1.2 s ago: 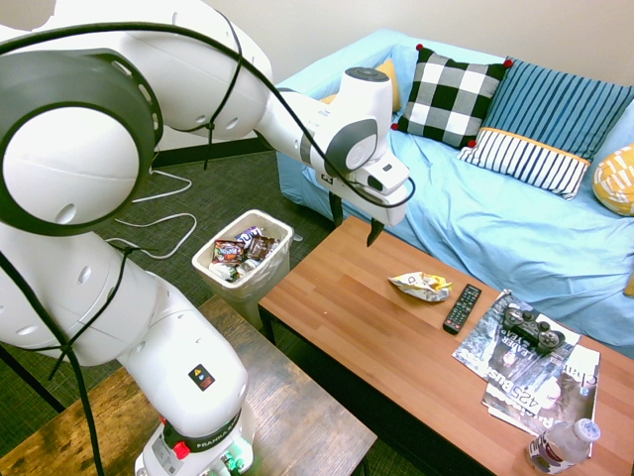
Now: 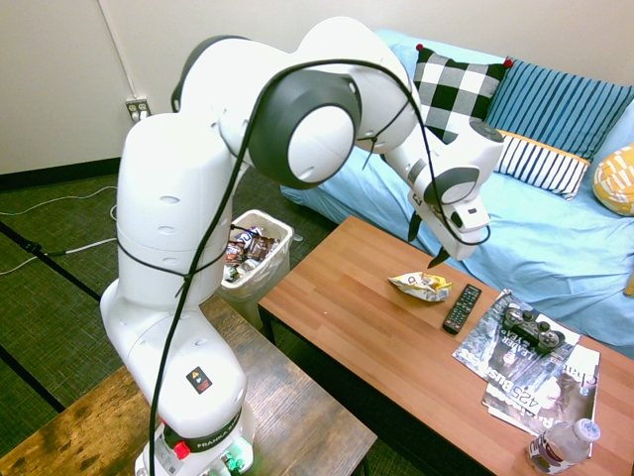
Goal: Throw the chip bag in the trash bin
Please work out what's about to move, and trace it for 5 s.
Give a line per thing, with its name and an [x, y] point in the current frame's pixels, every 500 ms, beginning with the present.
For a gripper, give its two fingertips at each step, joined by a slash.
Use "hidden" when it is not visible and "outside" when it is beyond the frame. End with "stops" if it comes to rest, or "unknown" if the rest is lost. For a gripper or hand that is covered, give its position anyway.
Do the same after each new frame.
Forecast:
yellow and white chip bag: [421, 287] [421, 287] [421, 287] [420, 287] [420, 286] [420, 284] [419, 265] [377, 210] [334, 201] [291, 204] [249, 207]
gripper: [427, 263]/[409, 238] [437, 284]/[423, 259] [432, 298]/[420, 274] [427, 302]/[416, 278] [425, 298]/[416, 279] [423, 292]/[419, 284] [423, 276]/[423, 275] [388, 214]/[388, 214] [328, 174]/[328, 174] [278, 174]/[278, 174] [251, 204]/[251, 204]

